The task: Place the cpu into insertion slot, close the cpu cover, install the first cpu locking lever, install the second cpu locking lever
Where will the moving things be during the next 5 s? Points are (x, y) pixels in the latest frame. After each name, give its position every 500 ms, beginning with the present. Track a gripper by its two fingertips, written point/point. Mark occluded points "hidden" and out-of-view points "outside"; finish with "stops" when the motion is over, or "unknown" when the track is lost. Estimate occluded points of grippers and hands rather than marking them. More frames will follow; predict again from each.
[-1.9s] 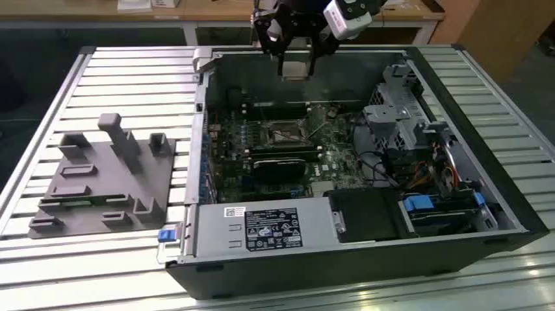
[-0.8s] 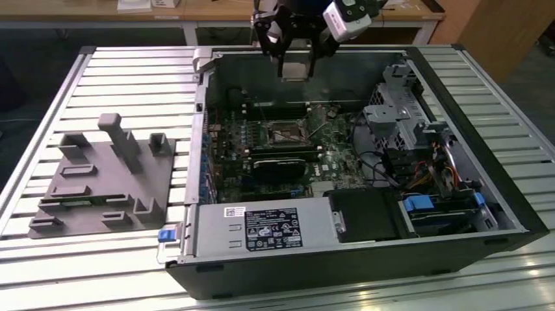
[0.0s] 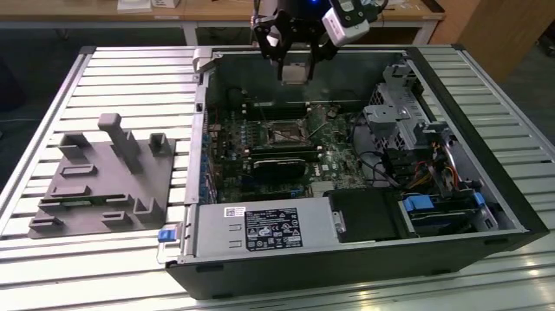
silver square CPU: (294, 74) (294, 77) (294, 79) (294, 81) (293, 83) (293, 87) (293, 90) (292, 94) (292, 98) (291, 101) (290, 104)
gripper: (306, 83)/(282, 83) (306, 85)/(281, 85) (306, 87)/(281, 87) (305, 89)/(281, 89) (305, 92)/(281, 92) (304, 95)/(281, 95) (304, 99)/(280, 99) (303, 102)/(280, 102) (302, 105)/(280, 106) (302, 108)/(279, 108) (301, 110)/(279, 111)

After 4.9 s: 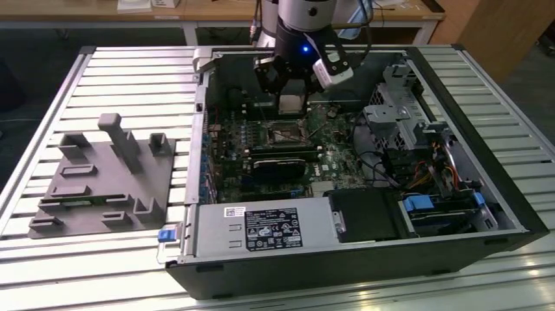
silver square CPU: (290, 104) (290, 106) (290, 108) (289, 111) (289, 113) stops
gripper: (301, 110)/(279, 110) (300, 112)/(279, 112) (300, 114)/(278, 115) (299, 117)/(278, 117) (299, 119)/(278, 120) (298, 121)/(277, 122) stops

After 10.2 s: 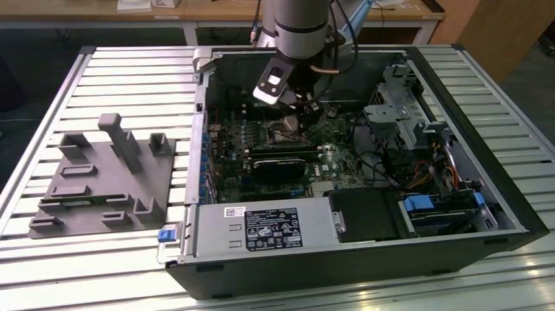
gripper: (302, 135)/(292, 120) (301, 136)/(293, 121) (301, 137)/(294, 122) (300, 138)/(294, 122) (299, 138)/(294, 123) (298, 139)/(294, 123) (298, 140)/(294, 124) (297, 139)/(293, 123) (294, 138)/(291, 123) stops

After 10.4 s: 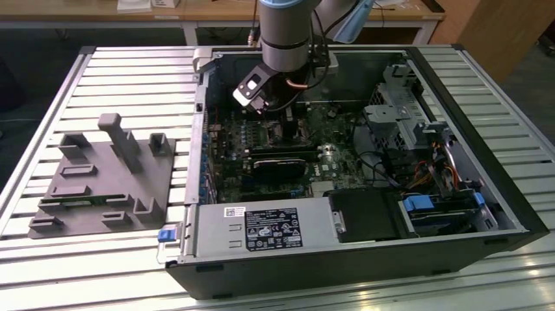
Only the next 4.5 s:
gripper: (287, 143)/(285, 126) (288, 141)/(285, 123) (288, 137)/(285, 120) (288, 135)/(286, 118) (288, 135)/(286, 118) (288, 132)/(286, 121) (287, 129)/(287, 124) stops

